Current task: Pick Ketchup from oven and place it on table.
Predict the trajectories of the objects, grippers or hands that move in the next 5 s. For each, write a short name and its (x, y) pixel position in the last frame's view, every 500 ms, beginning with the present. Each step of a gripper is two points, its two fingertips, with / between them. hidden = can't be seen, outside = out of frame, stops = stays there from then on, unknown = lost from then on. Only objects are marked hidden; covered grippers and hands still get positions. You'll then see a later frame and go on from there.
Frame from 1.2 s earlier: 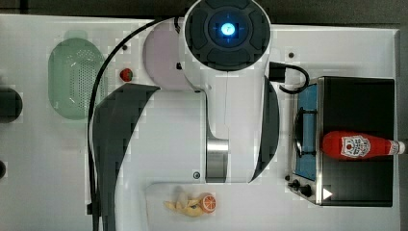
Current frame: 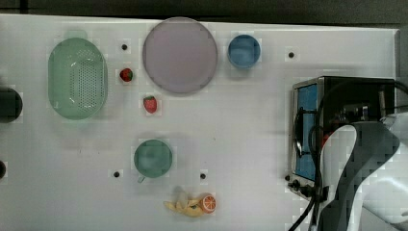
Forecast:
red ketchup bottle: (360, 145) (360, 145) (358, 146) (357, 144) (316, 125) (224, 92) hidden hidden hidden hidden hidden
gripper: (350, 160)/(343, 121) (376, 156)/(376, 119) (374, 157)/(377, 124) (358, 156)/(360, 133) (372, 155)/(371, 129) (260, 89)/(242, 57) (220, 119)/(204, 99) (221, 135)/(209, 119) (223, 137)/(210, 121) (226, 121)/(210, 98) (236, 68)/(210, 31)

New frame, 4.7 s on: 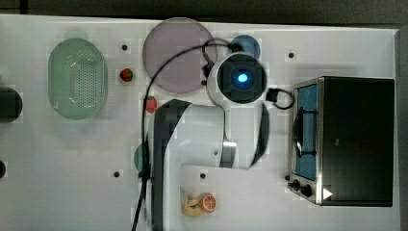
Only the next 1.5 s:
gripper: (233, 105)/(213, 77) (231, 81)/(205, 46) (249, 109)/(224, 72) (236, 105)/(208, 70)

